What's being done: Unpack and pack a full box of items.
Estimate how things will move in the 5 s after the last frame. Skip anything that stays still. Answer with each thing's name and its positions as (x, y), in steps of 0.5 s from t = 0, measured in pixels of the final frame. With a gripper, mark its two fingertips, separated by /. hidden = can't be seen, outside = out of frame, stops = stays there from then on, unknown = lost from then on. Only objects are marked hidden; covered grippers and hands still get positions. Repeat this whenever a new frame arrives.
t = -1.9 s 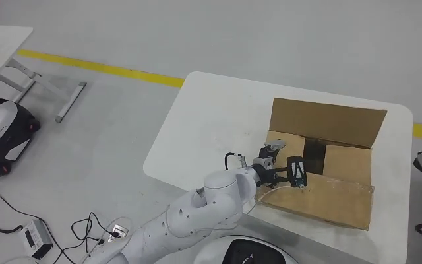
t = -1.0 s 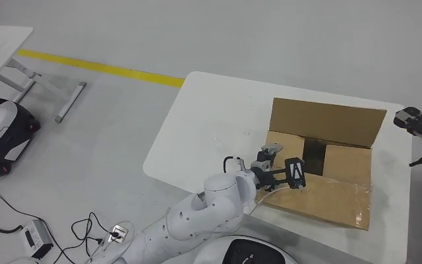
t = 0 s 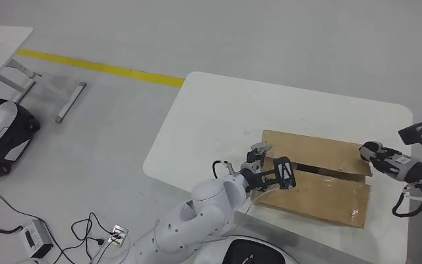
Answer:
robot's left gripper: (265, 139)/(276, 183) (259, 135)/(272, 176) (253, 137)/(267, 177) (229, 144)/(245, 183) (211, 157)/(229, 192) (214, 153)/(234, 186) (221, 141)/(239, 169) (232, 140)/(238, 149) (239, 137)/(239, 138) (237, 120)/(264, 149) (248, 109)/(280, 143)
robot's right gripper: (358, 149)/(358, 148) (347, 158)/(348, 158) (319, 161)/(319, 160) (316, 161)/(316, 161) (315, 162)/(315, 162) (317, 163)/(318, 162) (318, 161)/(319, 161) (315, 161)/(315, 161) (314, 162)/(314, 162) (316, 162)/(316, 162) (313, 166)/(314, 166)

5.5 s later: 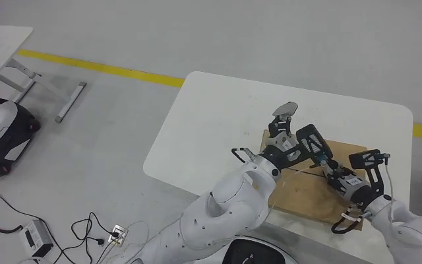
clear tape strip: hidden hidden (290, 162) (284, 168) (270, 165) (259, 177) (253, 185) stops
robot's left gripper: (288, 100)/(319, 143) (308, 102)/(337, 149) (340, 121)/(362, 172) (293, 100)/(335, 150) (230, 112)/(275, 147) (222, 107)/(270, 138) (213, 139)/(252, 153) (209, 145)/(247, 165) (213, 149)/(247, 183) (210, 152)/(245, 186) (228, 172)/(244, 217)
robot's right gripper: (321, 164)/(321, 164) (345, 164)/(345, 164) (394, 170)/(394, 170) (398, 160)/(398, 160) (331, 160)/(331, 160) (328, 160)/(328, 160) stops

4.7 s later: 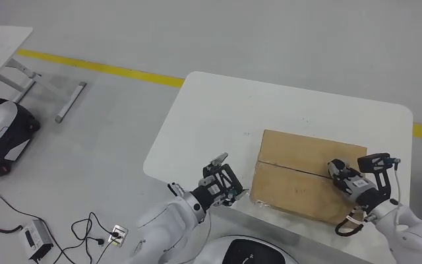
brown cardboard box: (311, 178) (311, 178) (311, 178) (311, 178) (311, 178) (311, 178) (312, 178) (312, 179) (312, 179) (315, 182) (320, 185)
clear tape strip: (253, 186) (253, 186) (252, 186) (251, 183) (251, 180) (254, 162) (276, 154) (299, 166) (312, 169) (320, 173) (321, 179)
robot's left gripper: (222, 151)/(248, 193) (232, 183)/(242, 226) (244, 182)/(251, 205) (248, 188)/(251, 201) (248, 190)/(248, 190) (247, 164)/(247, 165) (281, 157)/(282, 157) (314, 176)/(314, 177) (338, 189)/(338, 190) (354, 187)/(355, 188) (350, 167)/(365, 207)
robot's right gripper: (326, 163)/(327, 163) (327, 163)/(328, 163) (328, 163)/(329, 163) (329, 162)/(329, 162) (328, 163)/(328, 163) (324, 167)/(324, 167) (327, 169)/(328, 169) (366, 168)/(367, 168) (421, 188)/(421, 188) outside (416, 186)/(420, 186)

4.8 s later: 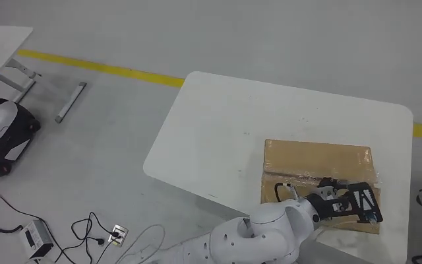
robot's left gripper: (352, 179)/(357, 193) (344, 160)/(366, 219) (282, 142)/(308, 196) (223, 142)/(255, 184) (210, 141)/(244, 179) stops
robot's right gripper: (419, 189)/(419, 189) (421, 179)/outside (399, 173)/(400, 173) (317, 175)/(317, 175) (280, 173)/(280, 173) (295, 169)/(295, 169) (318, 172)/(318, 172) (350, 173)/(351, 173) (360, 168)/(361, 167) (304, 179)/(304, 178) (336, 182)/(336, 182)

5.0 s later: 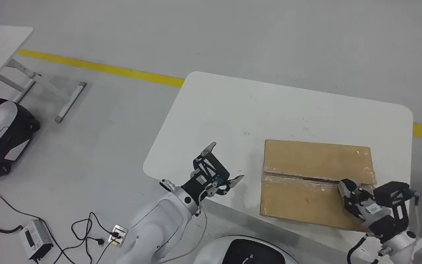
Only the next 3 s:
brown cardboard box: (320, 185) (320, 185) (311, 184) (302, 183) (296, 182) stops
clear tape strip: (320, 183) (320, 183) (310, 182) (301, 181) (295, 181) stops
robot's right gripper: (336, 182)/(336, 182) (384, 183)/(384, 183) (398, 186)/(398, 186) (351, 189)/(351, 189) (375, 172)/(376, 172) (304, 172)/(304, 172) (310, 170)/(310, 170)

